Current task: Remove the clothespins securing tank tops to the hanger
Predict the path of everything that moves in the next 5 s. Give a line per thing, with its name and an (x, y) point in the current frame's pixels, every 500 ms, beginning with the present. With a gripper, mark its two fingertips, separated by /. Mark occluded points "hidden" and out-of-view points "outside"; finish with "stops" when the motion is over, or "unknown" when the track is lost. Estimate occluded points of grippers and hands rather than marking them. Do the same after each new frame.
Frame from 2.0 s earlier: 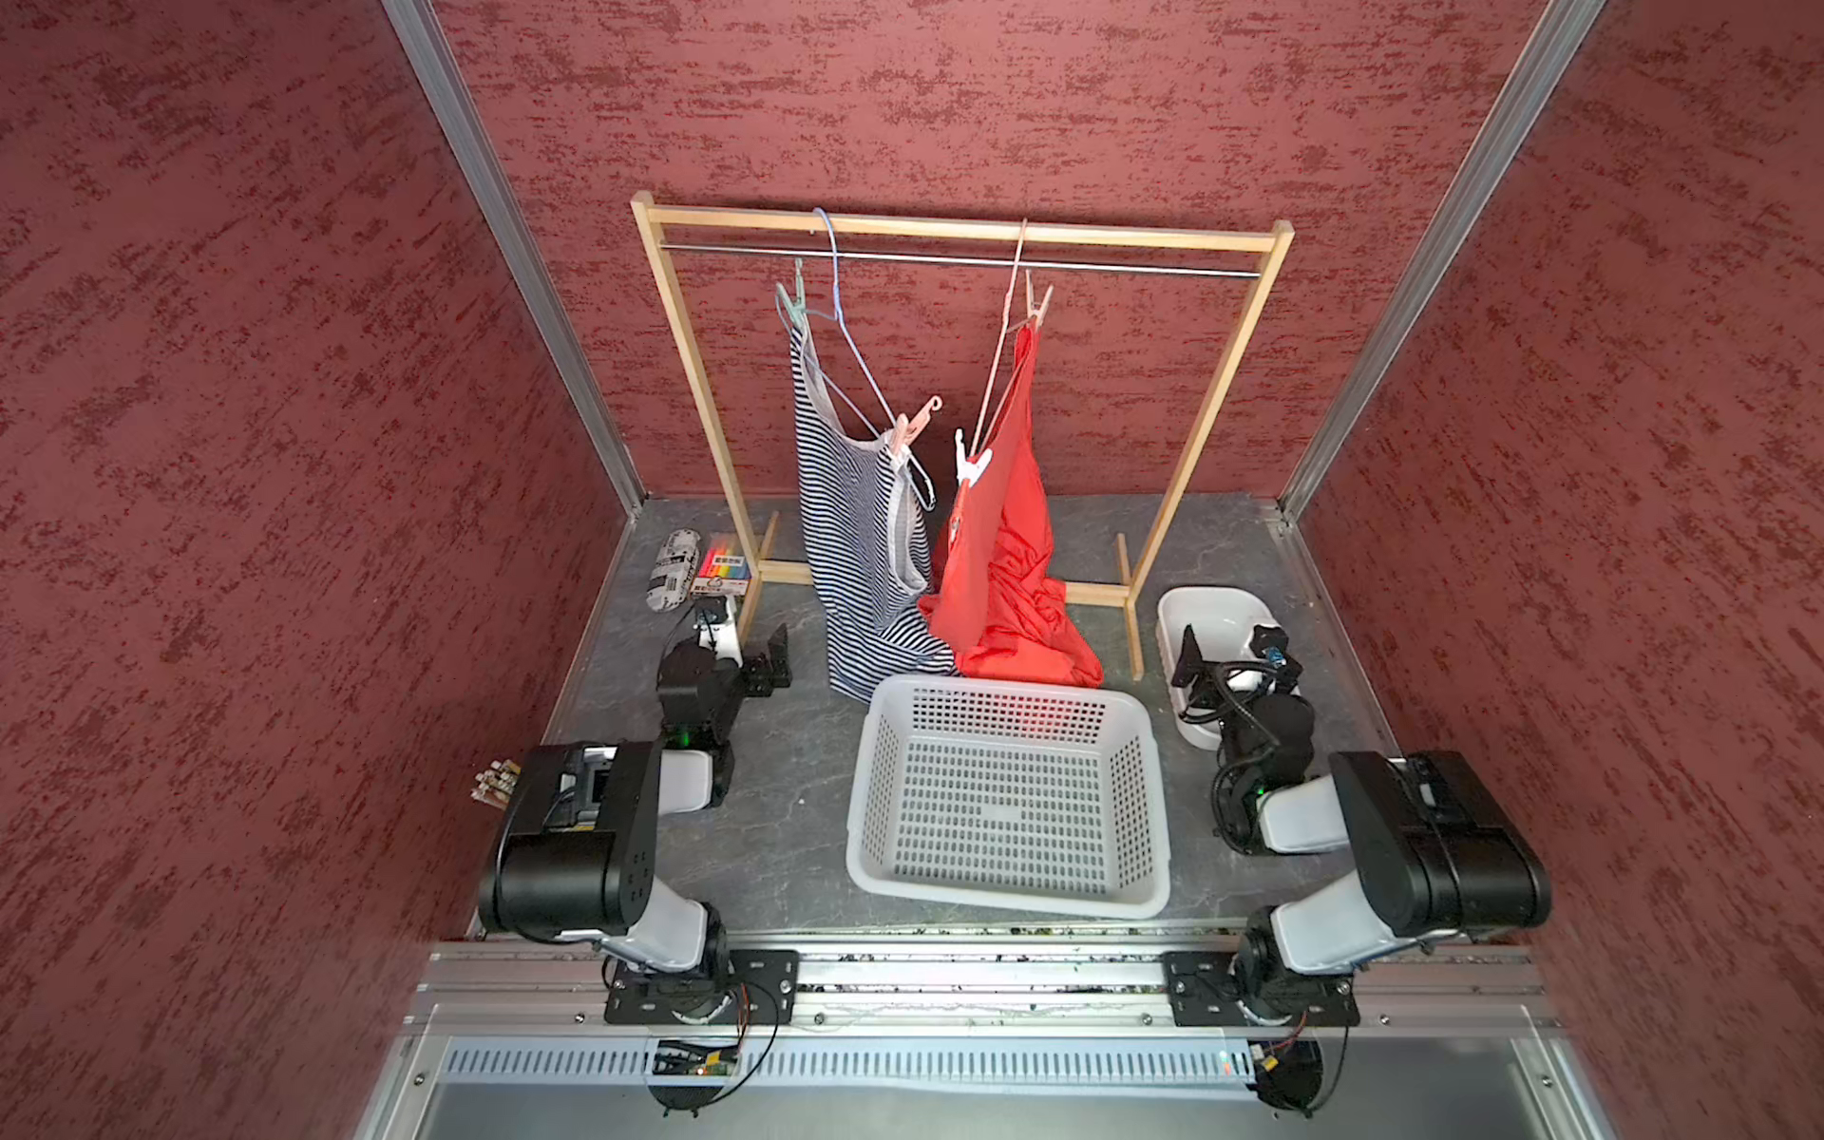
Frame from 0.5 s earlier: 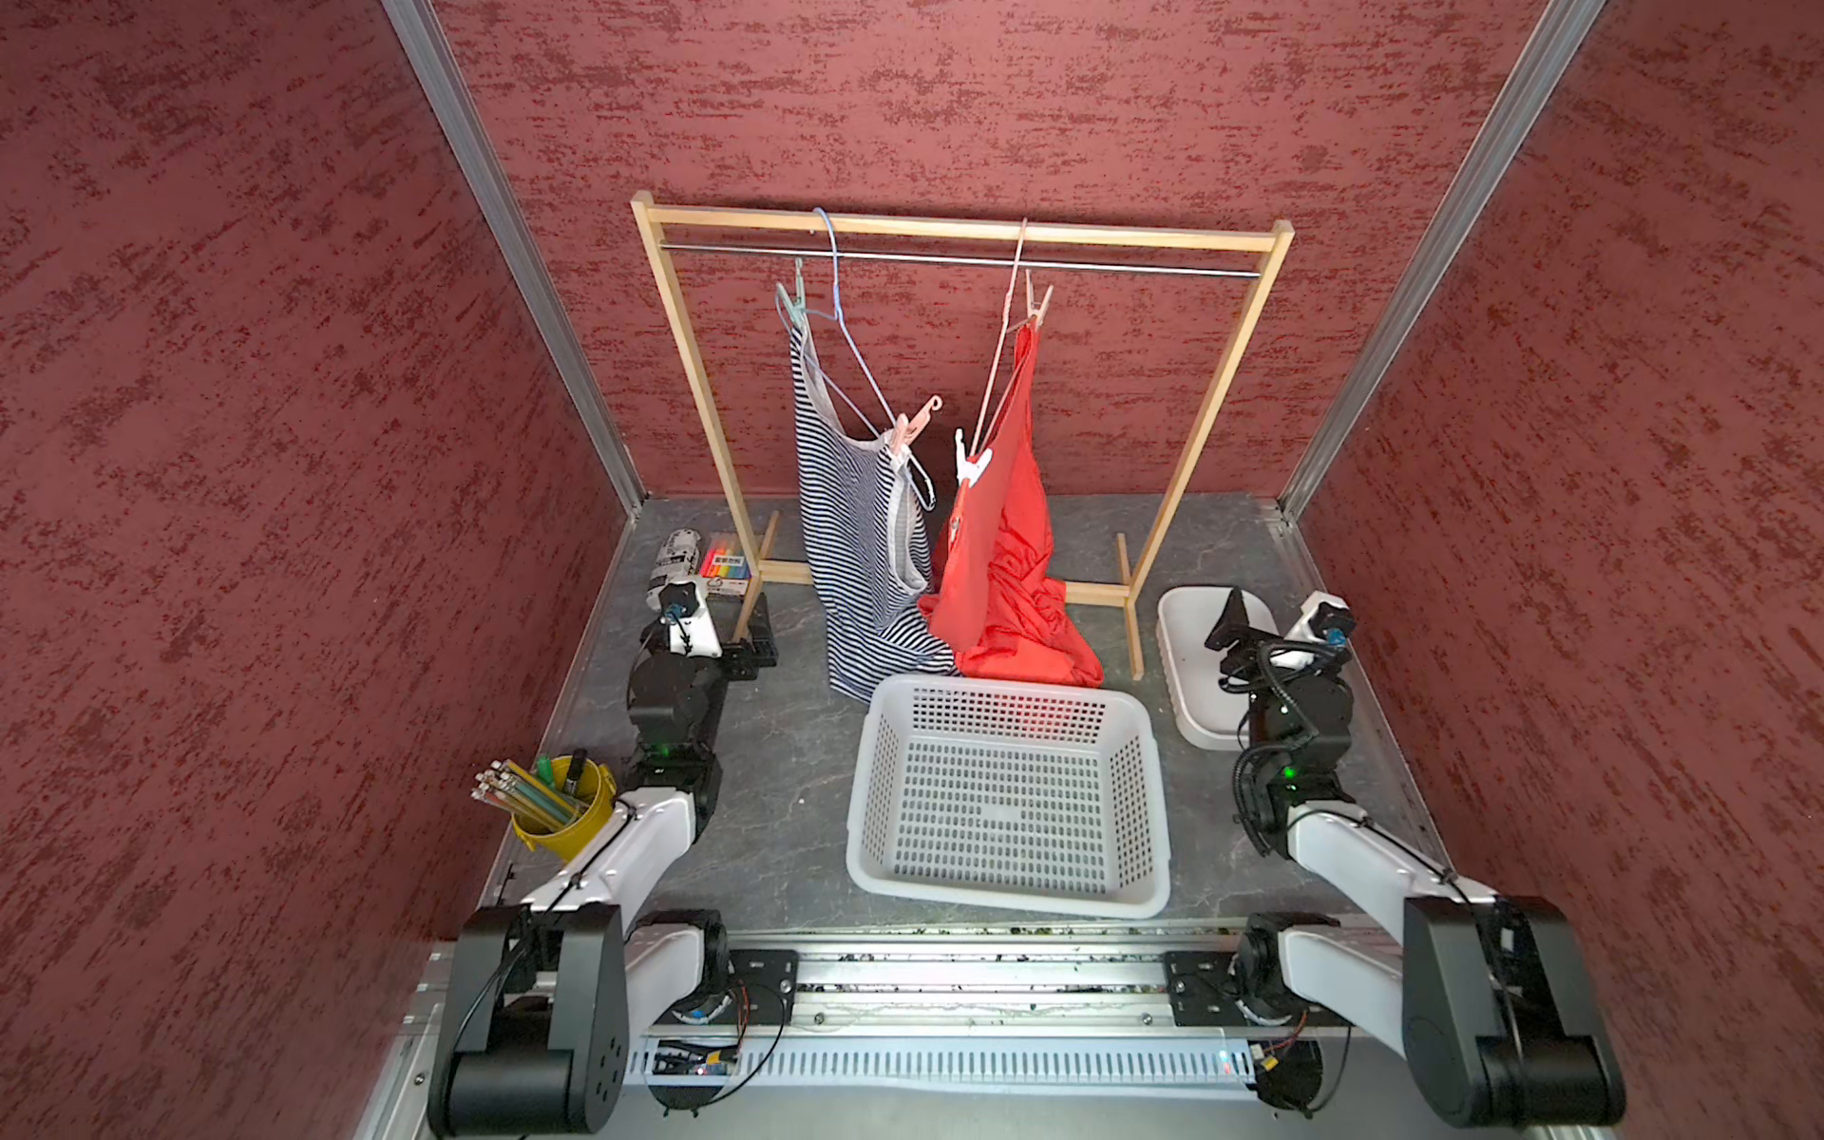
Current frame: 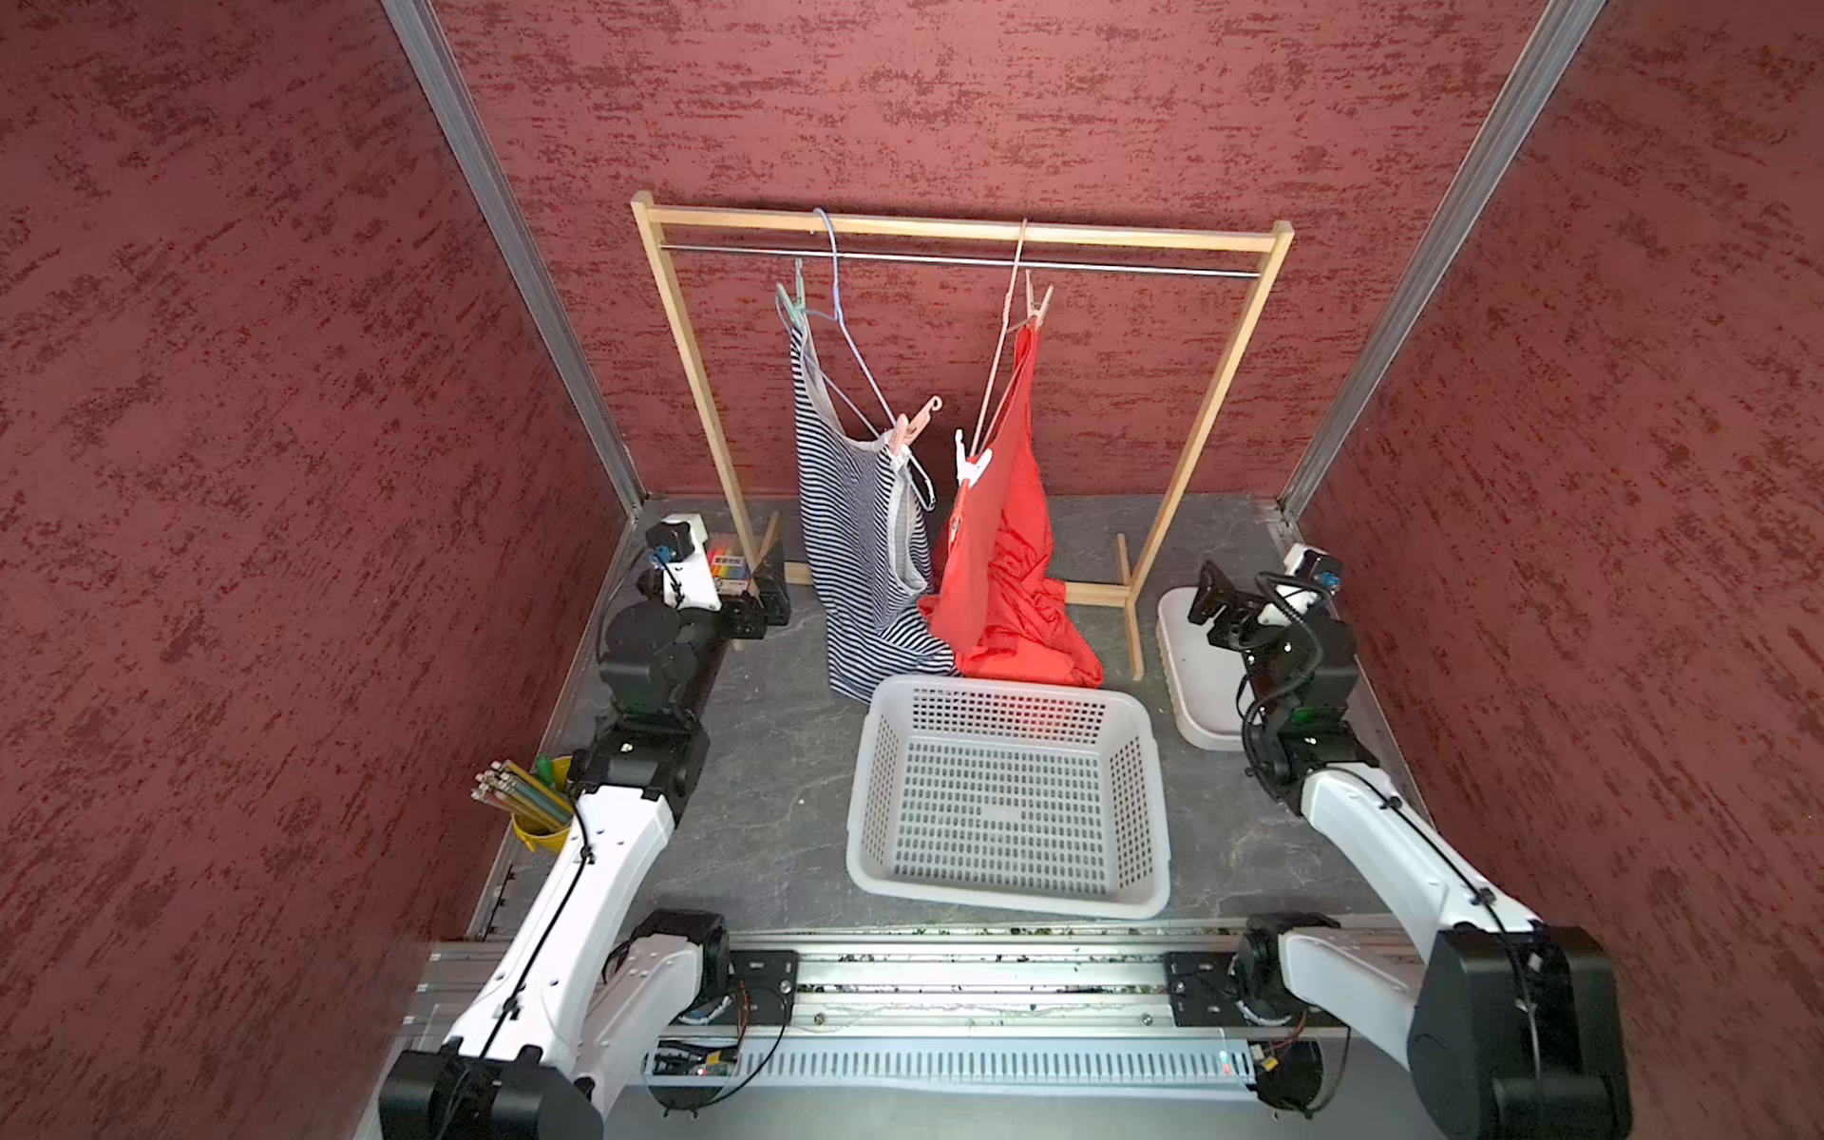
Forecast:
pink clothespin: (912, 427) (912, 427) (912, 427) (922, 423) (926, 424) (902, 435) (894, 438) (903, 433) hidden hidden (875, 447)
robot's left gripper: (698, 547)/(778, 548) (736, 497)/(817, 500) (768, 421)/(854, 423) (814, 388)/(890, 386) (859, 365)/(911, 364) (848, 385)/(876, 385) (798, 374)/(811, 374) (828, 363)/(862, 356) (864, 362)/(901, 359) (864, 374)/(906, 374) (828, 311)/(880, 310)
robot's right gripper: (1206, 564)/(1275, 583) (1179, 534)/(1250, 543) (1126, 556)/(1191, 544) (1121, 575)/(1184, 563) (1123, 581)/(1187, 571) (1120, 583)/(1184, 574) (1115, 584)/(1178, 575) (1114, 590)/(1178, 581) (1119, 594)/(1184, 588) stops

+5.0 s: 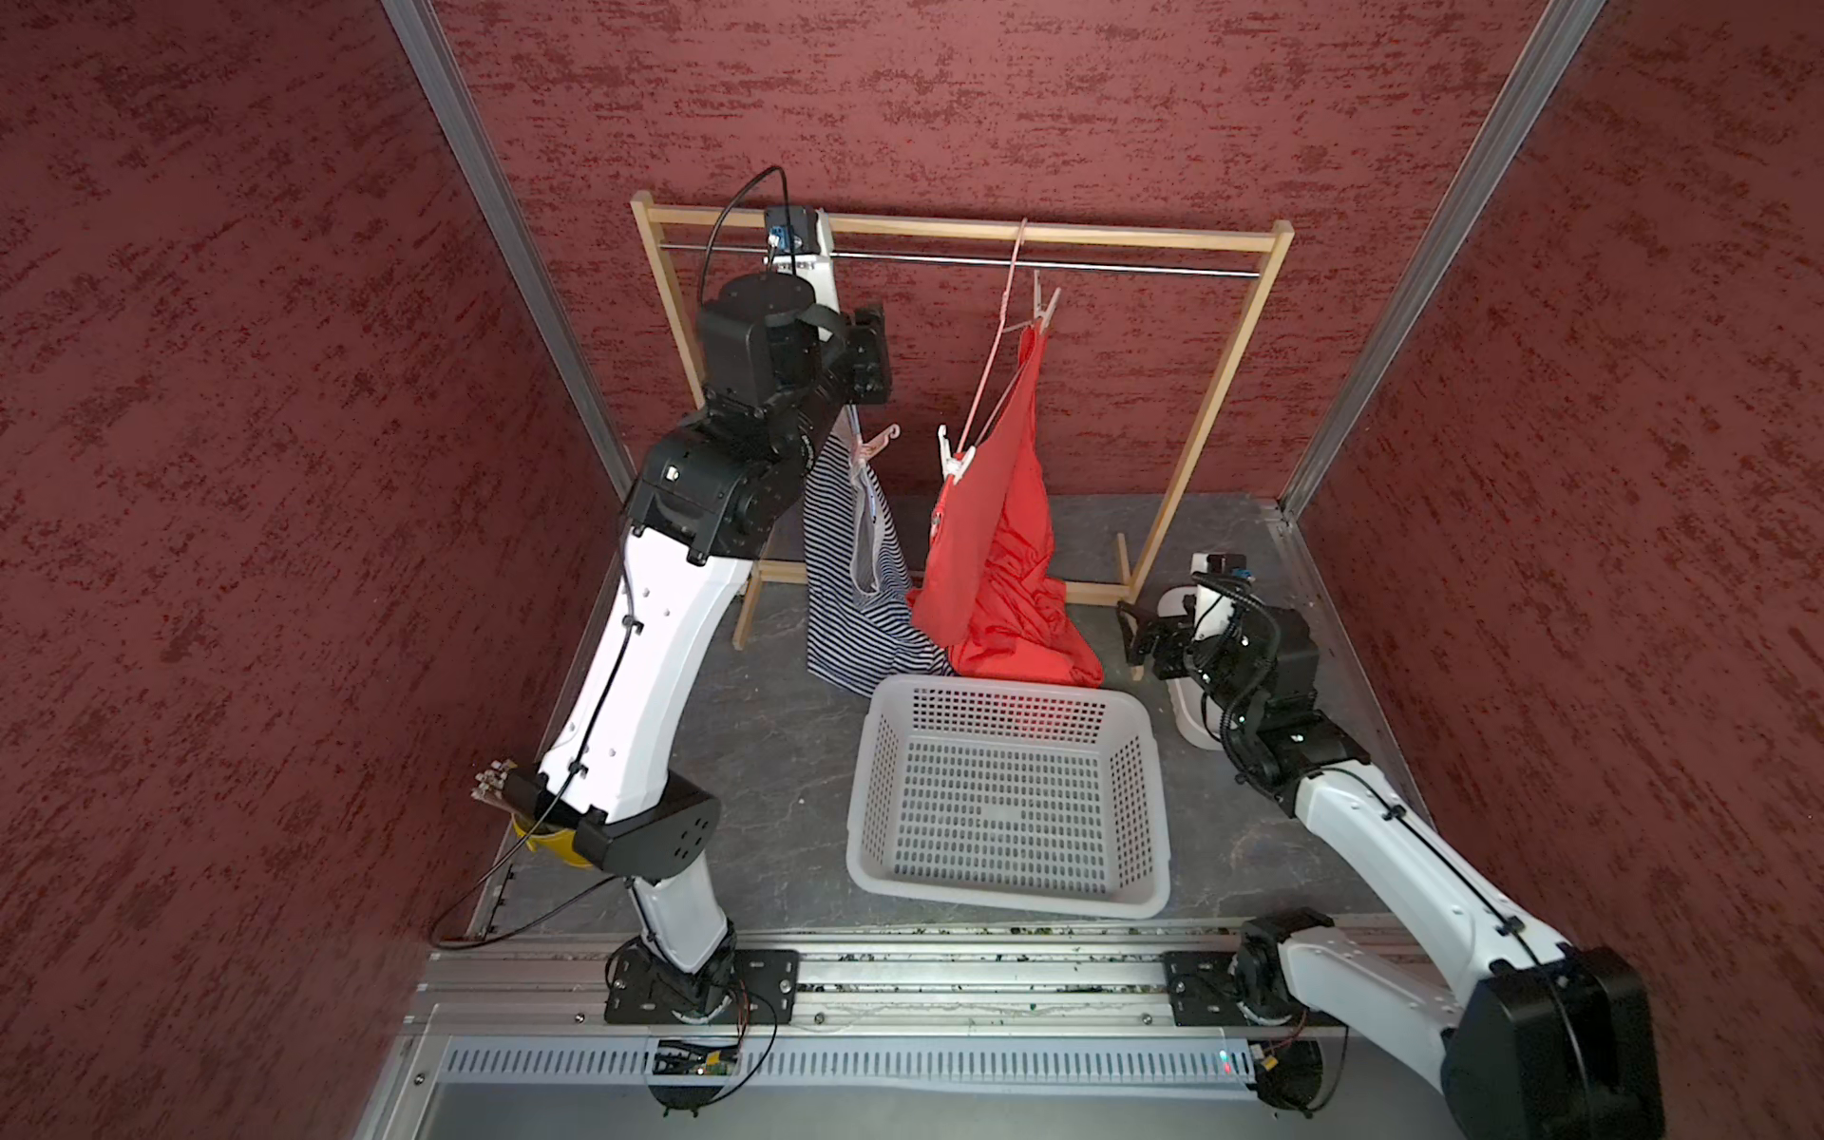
navy striped tank top: (861, 561) (861, 561) (861, 561) (861, 559) (858, 551) (852, 540) (840, 577) (819, 525) (839, 510) (824, 530) (841, 600)
light blue hanger: (847, 373) (847, 373) (847, 373) (838, 371) (822, 369) (811, 380) (810, 467) (742, 419) (742, 368) (684, 373) (653, 408)
mint green clothespin: hidden hidden hidden (858, 285) (863, 288) (867, 290) (880, 376) (823, 268) (856, 193) (847, 185) (852, 232)
pink clothespin: (875, 447) (875, 447) (875, 447) (835, 453) (802, 469) (777, 500) (749, 596) (686, 616) (653, 610) (573, 698) hidden
robot's left gripper: (828, 311)/(880, 310) (820, 349)/(869, 349) (825, 373)/(859, 372) (841, 373)/(844, 372) (819, 341)/(822, 342) (810, 370)/(813, 370) (812, 501)/(815, 502) (735, 452)/(739, 454) (727, 425)/(730, 427) (684, 478)/(688, 480) (639, 531)/(643, 535)
robot's right gripper: (1118, 605)/(1182, 601) (1118, 606)/(1183, 601) (1118, 609)/(1183, 605) (1118, 610)/(1182, 606) (1115, 605)/(1178, 600) (1105, 603)/(1166, 595) (1097, 605)/(1157, 596) (1082, 609)/(1140, 597) stops

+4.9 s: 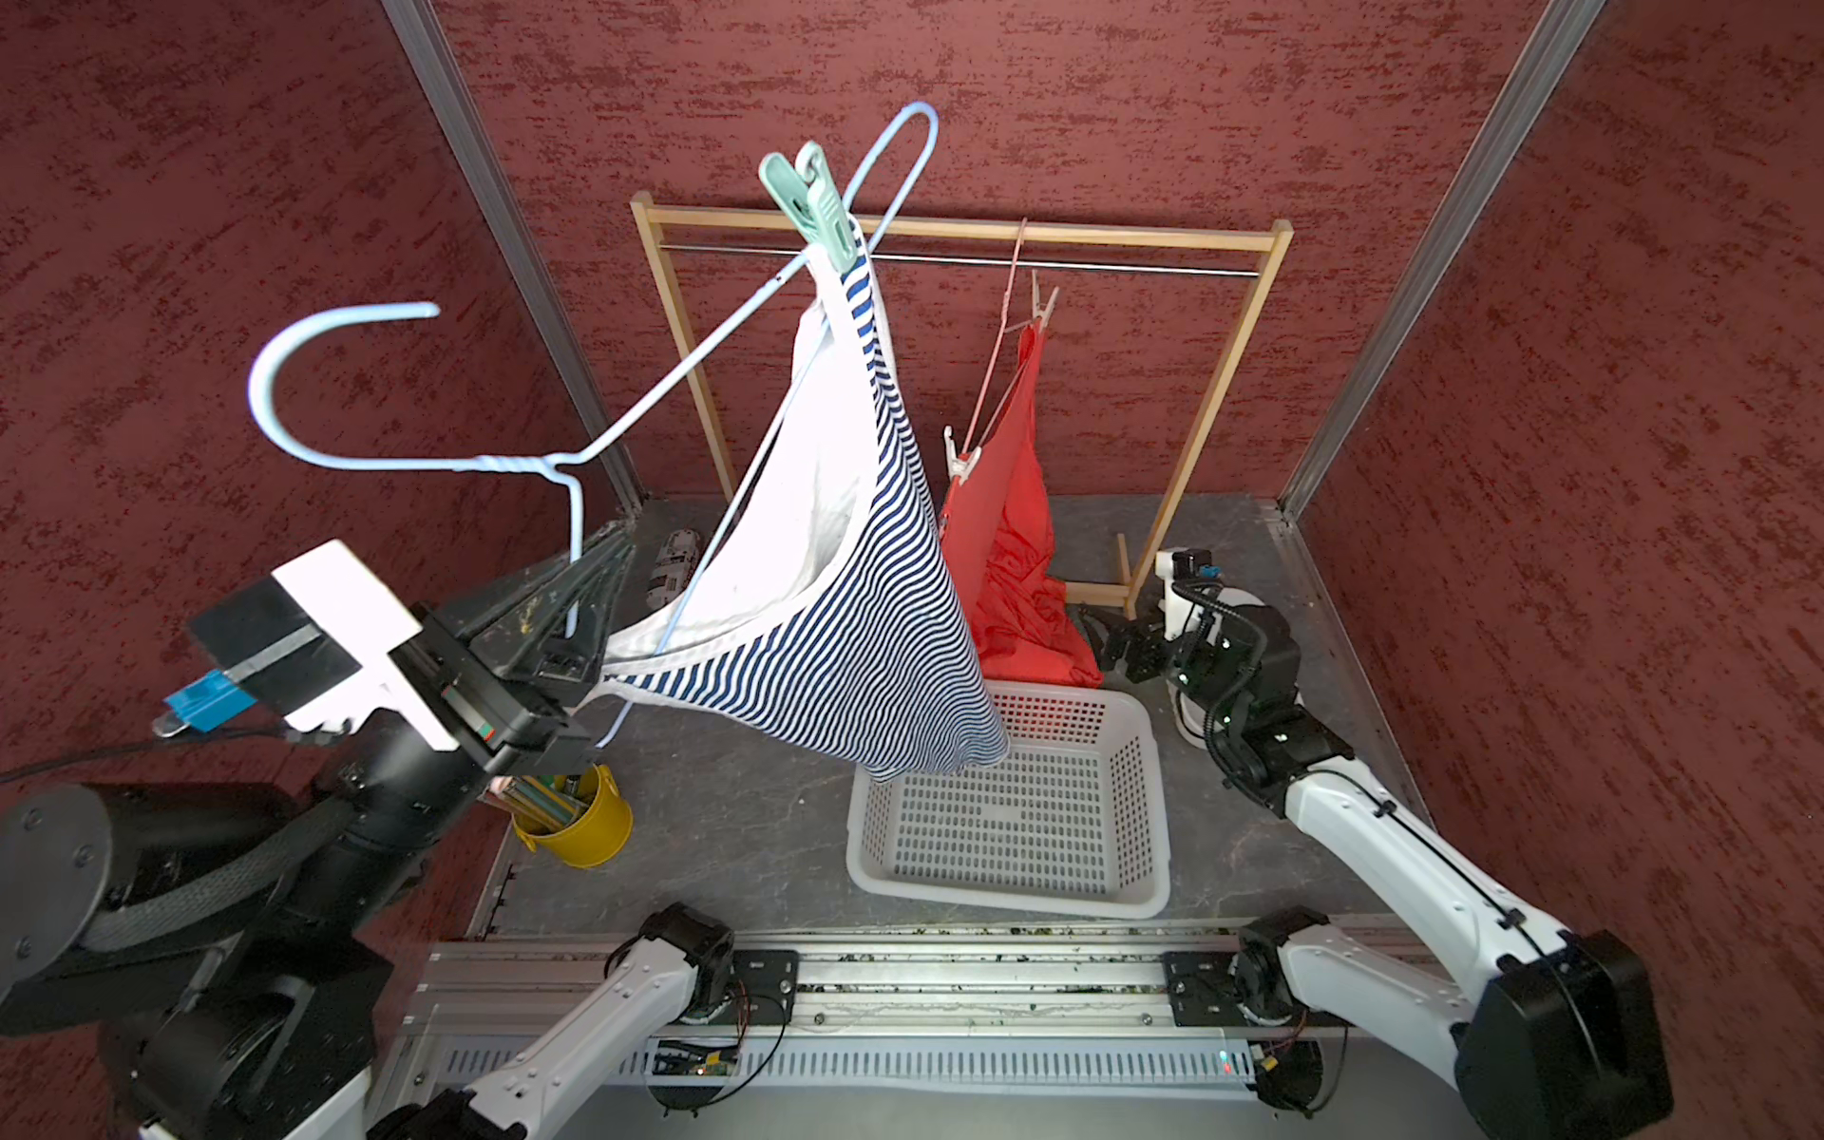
navy striped tank top: (824, 584) (912, 661) (989, 658) (997, 668) (995, 691) (989, 714) stops
light blue hanger: (616, 393) (804, 465) (955, 493) (977, 488) (987, 521) (986, 561) (973, 573) (983, 580) (996, 574) stops
mint green clothespin: (812, 205) (1009, 339) (1126, 416) (1127, 436) (1136, 490) (1130, 542) (1112, 554) (1124, 568) (1141, 574) stops
pink clothespin: hidden (604, 732) (718, 655) (763, 602) (787, 619) (809, 640) (806, 649) (820, 642) (836, 626) stops
robot's left gripper: (640, 520)/(644, 524) (757, 545)/(759, 549) (875, 535)/(876, 538) (899, 519)/(900, 521) (914, 553)/(914, 555) (947, 588)/(947, 590) (933, 604)/(934, 606) (933, 599)/(934, 601) (963, 590)/(964, 593) (956, 588)/(956, 590) (965, 614)/(965, 616)
robot's right gripper: (1080, 608)/(1139, 593) (1087, 604)/(1147, 588) (1115, 620)/(1179, 601) (1155, 627)/(1227, 602) (1157, 653)/(1219, 591) (1137, 635)/(1182, 560) (1126, 597)/(1156, 531) (1173, 580)/(1176, 518) (1188, 576)/(1188, 513) (1184, 582)/(1183, 520) (1165, 609)/(1167, 545)

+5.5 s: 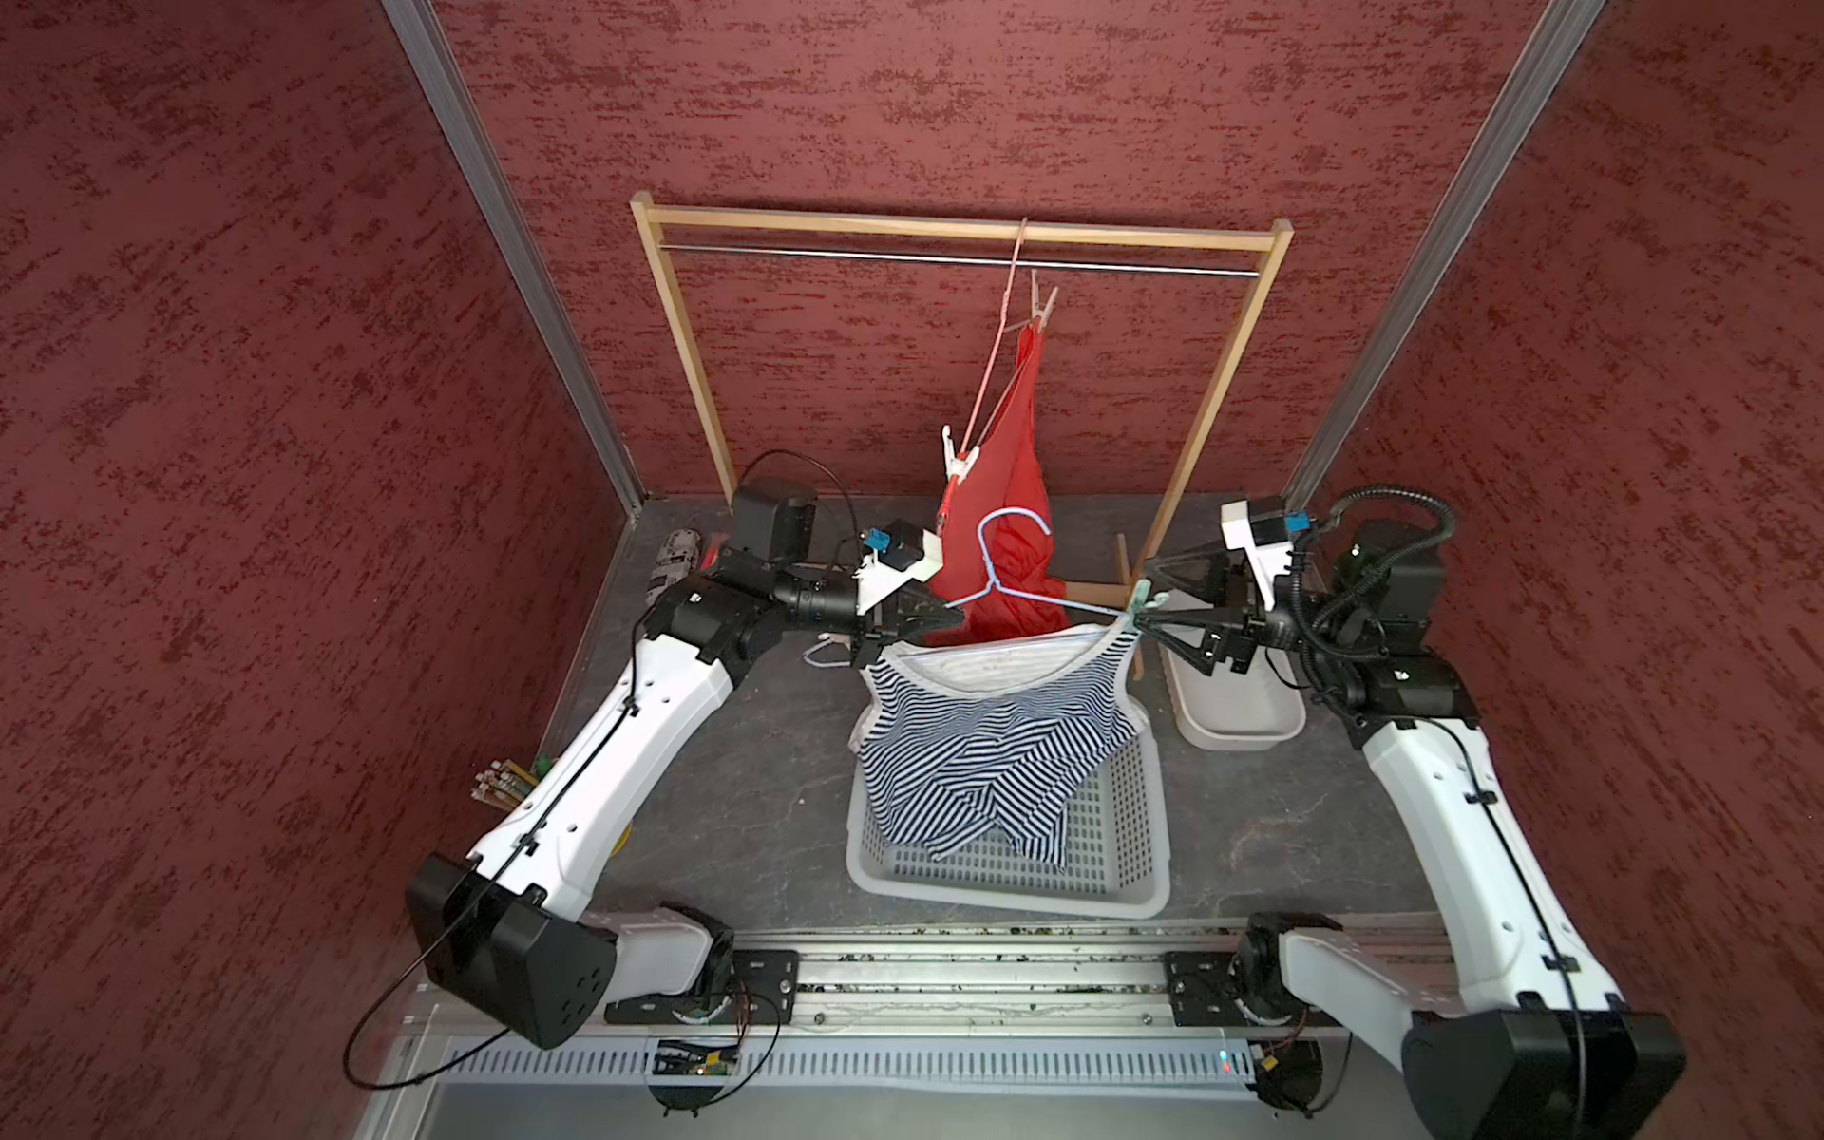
light blue hanger: (1000, 598) (1000, 596) (1000, 594) (1000, 586) (1006, 587) (1003, 584) (1002, 583) (1003, 585) (1014, 602) (1023, 618) (1032, 633)
mint green clothespin: (1134, 604) (1136, 602) (1141, 601) (1145, 600) (1151, 601) (1151, 576) (1158, 569) (1173, 555) hidden hidden hidden
pink clothespin: (841, 641) (841, 639) (841, 635) (842, 628) (849, 630) (855, 630) (850, 630) (849, 633) (862, 647) (875, 660) (886, 673)
robot's left gripper: (960, 615)/(961, 618) (959, 615)/(959, 617) (959, 612)/(959, 614) (961, 601)/(961, 603) (965, 606)/(965, 609) (963, 603)/(964, 605) (967, 608)/(967, 610) (965, 598)/(966, 600) (969, 612)/(970, 615) (989, 623)/(990, 625) (997, 642)/(998, 644)
robot's right gripper: (1136, 618)/(1142, 566) (1128, 618)/(1133, 579) (1131, 613)/(1135, 588) (1131, 612)/(1133, 595) (1138, 608)/(1144, 591) (1143, 586)/(1150, 571) (1144, 583)/(1153, 569) (1158, 569)/(1168, 557) (1237, 528)/(1253, 526) (1243, 558)/(1259, 561) (1229, 598)/(1245, 602)

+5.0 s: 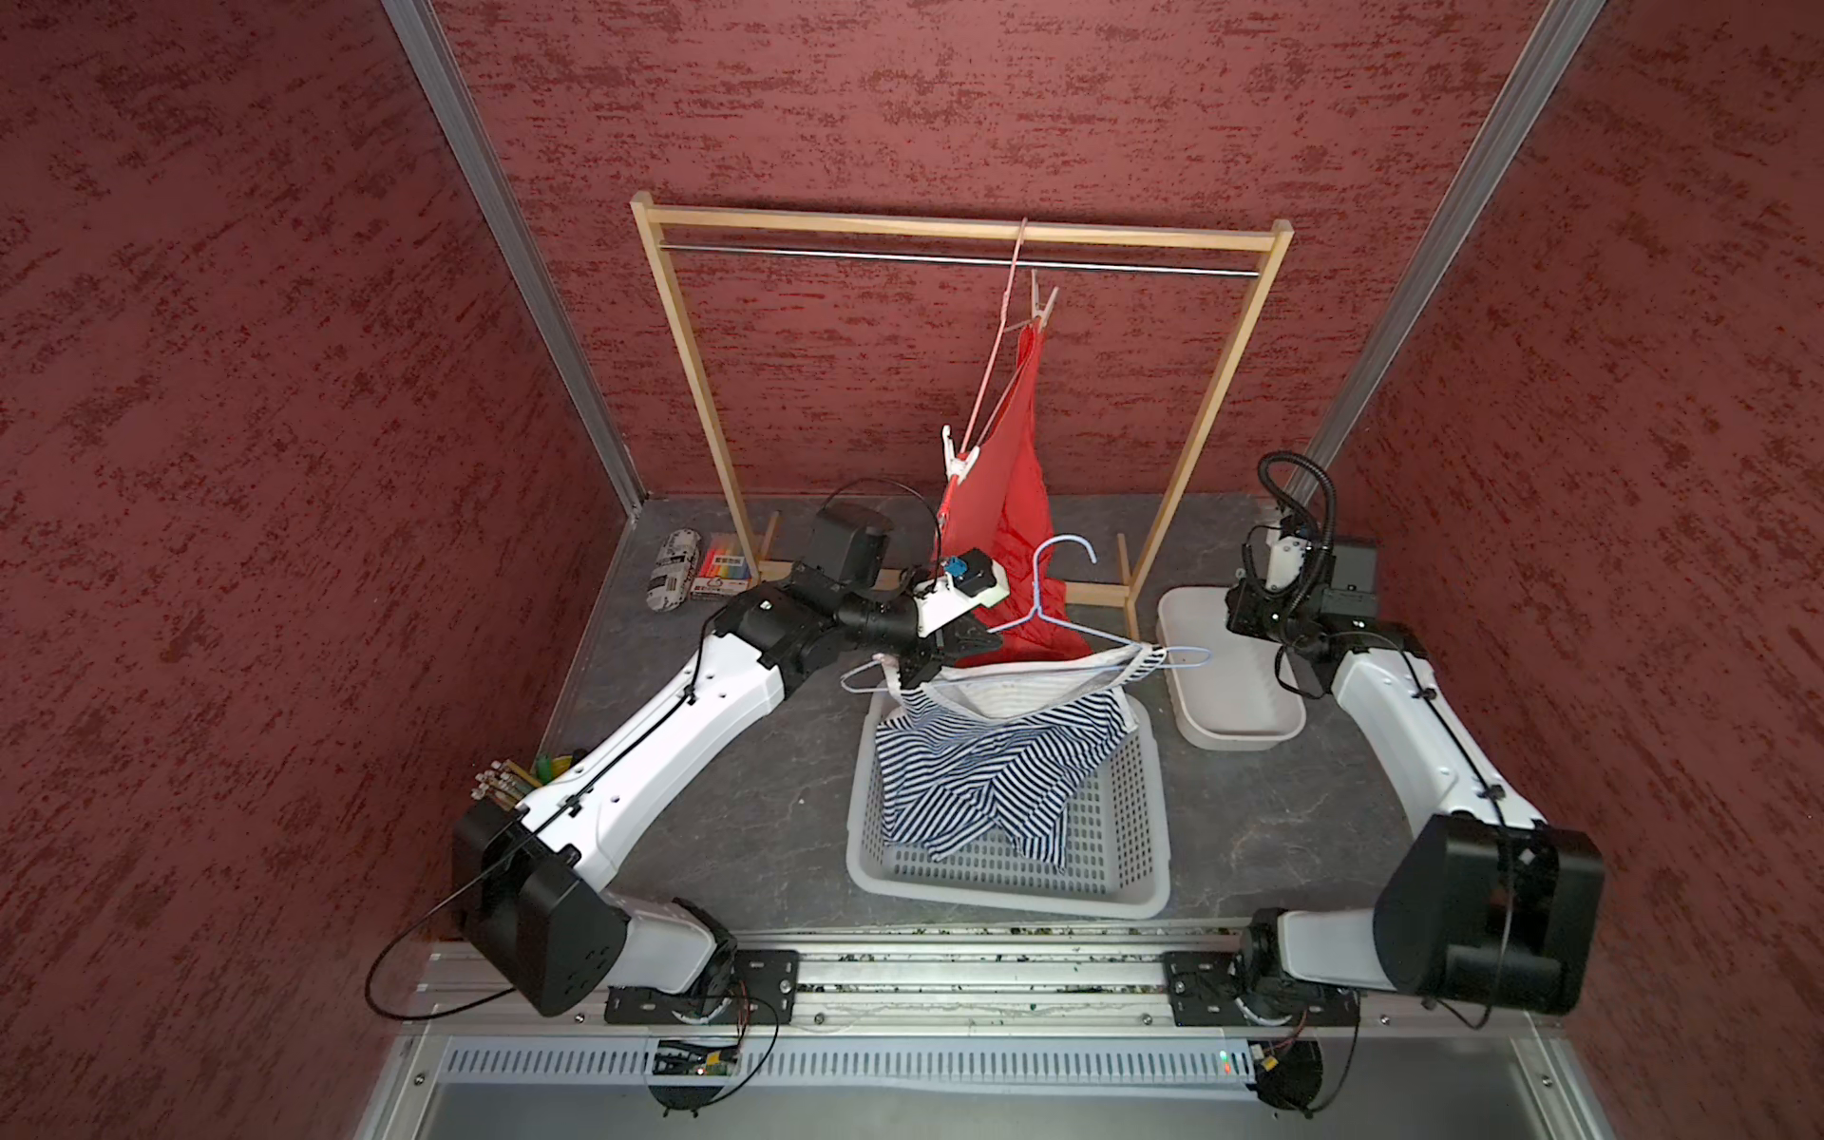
pink clothespin: (886, 673) (886, 676) (897, 687) (903, 690) (902, 688) (887, 676) (887, 669) (890, 660) (897, 654) (913, 641) (919, 638)
robot's left gripper: (998, 641)/(998, 644) (996, 650)/(997, 652) (1003, 659)/(1004, 661) (1012, 670)/(1012, 672) (1013, 670)/(1013, 672) (997, 647)/(998, 649) (1002, 634)/(1002, 636) (1005, 626)/(1005, 628) (1010, 626)/(1011, 628) (979, 570)/(1002, 645) (900, 609)/(924, 687)
robot's right gripper: (1230, 596)/(1246, 599) (1210, 619)/(1227, 621) (1206, 645)/(1222, 647) (1202, 656)/(1223, 659) (1210, 611)/(1262, 621) (1179, 587)/(1226, 563) (1129, 620)/(1155, 579) (1078, 635)/(1095, 597) (1084, 626)/(1085, 622) (1092, 656)/(1094, 651) (1094, 654)/(1096, 649)

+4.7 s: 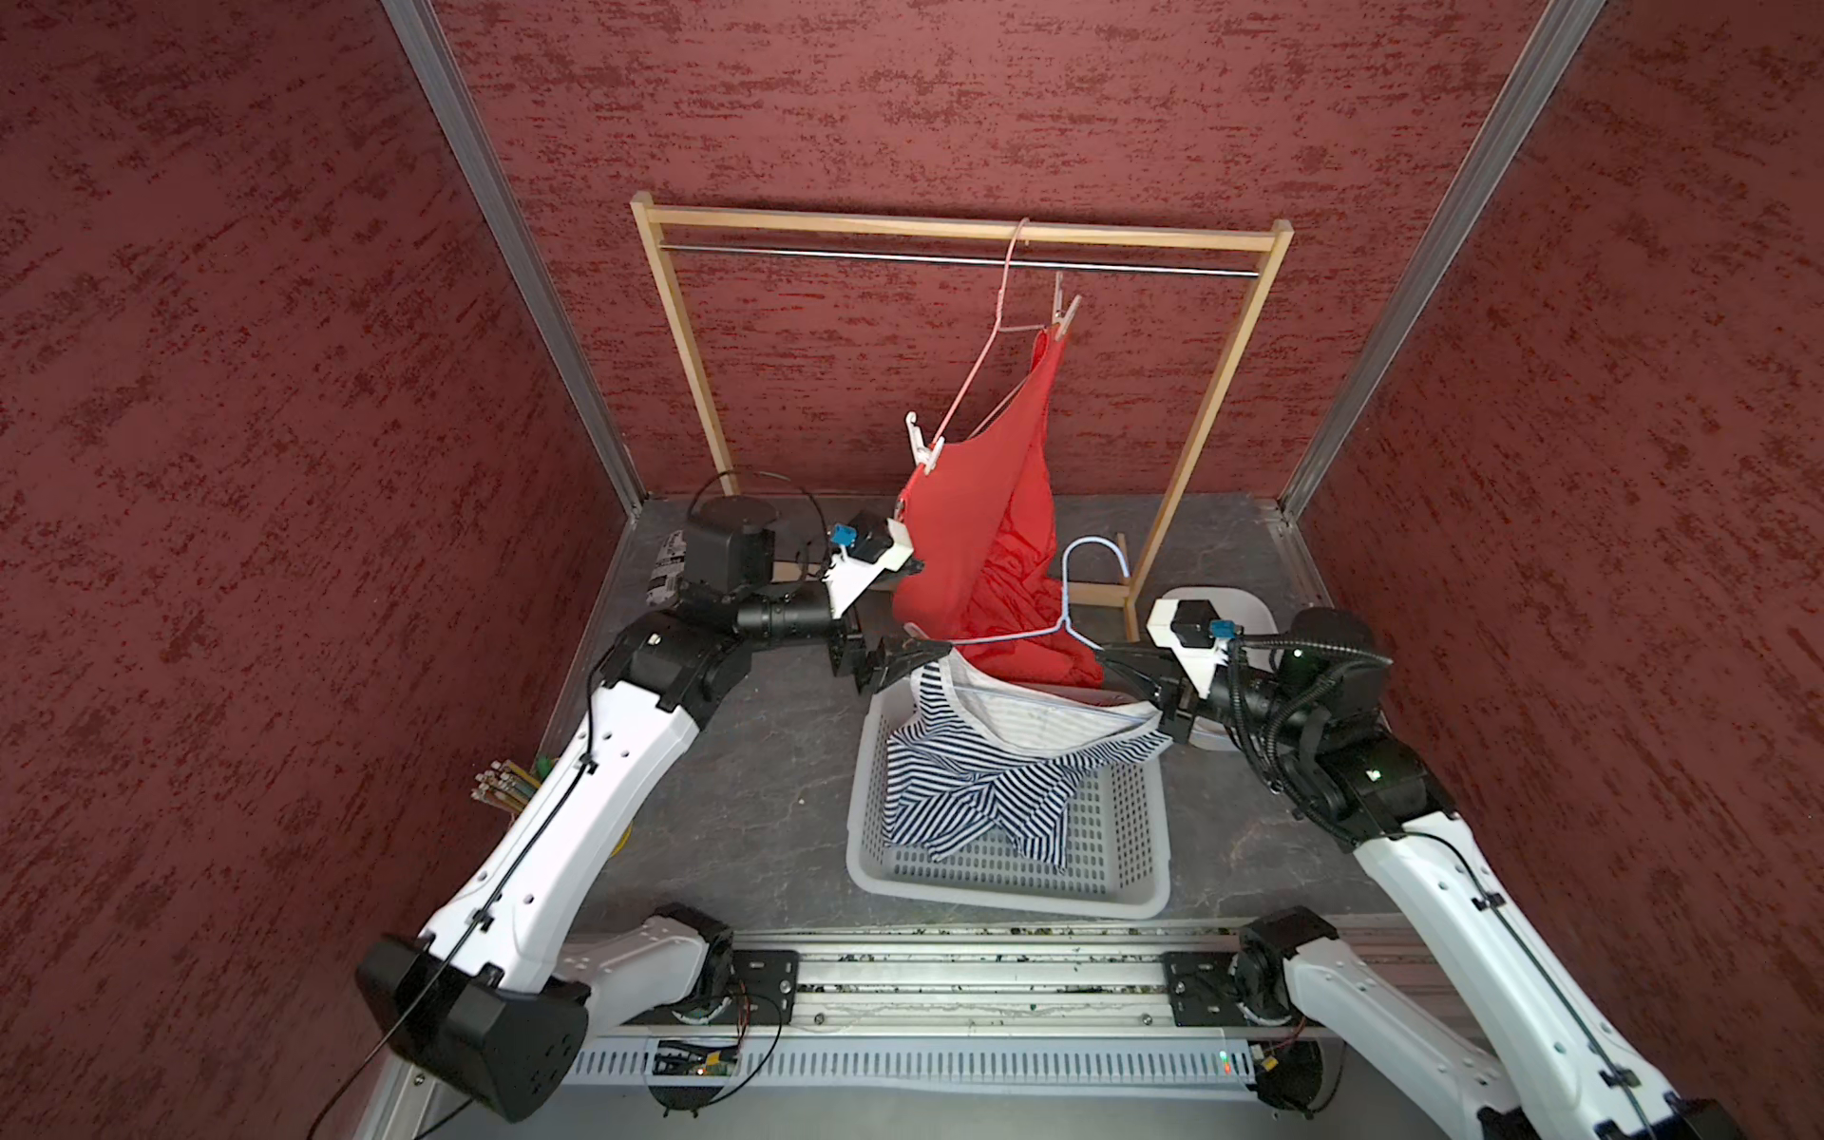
light blue hanger: (1054, 641) (1054, 644) (1054, 644) (1054, 644) (1054, 643) (1050, 647) (1041, 667) (1047, 706) (1060, 727) (1060, 744) (1060, 744)
pink clothespin: (921, 636) (918, 641) (918, 641) (918, 641) (911, 634) (903, 622) (895, 607) (914, 633) (948, 644) (972, 630) (1017, 621)
robot's left gripper: (925, 570)/(949, 649) (901, 610)/(924, 682) (910, 612)/(924, 672) (918, 624)/(925, 666) (924, 633)/(926, 650) (930, 624)/(934, 640) (906, 602)/(912, 617) (934, 631)/(938, 648) (966, 646)/(968, 663) (992, 629)/(994, 646) (1035, 620)/(1036, 636)
robot's right gripper: (1095, 654)/(1097, 650) (1094, 656)/(1096, 651) (1095, 656)/(1097, 651) (1094, 657)/(1096, 652) (1093, 656)/(1095, 652) (1093, 654)/(1095, 649) (1070, 679)/(1072, 675) (1069, 694)/(1072, 691) (1073, 690)/(1110, 664) (1078, 695)/(1108, 654) (1059, 699)/(1081, 642)

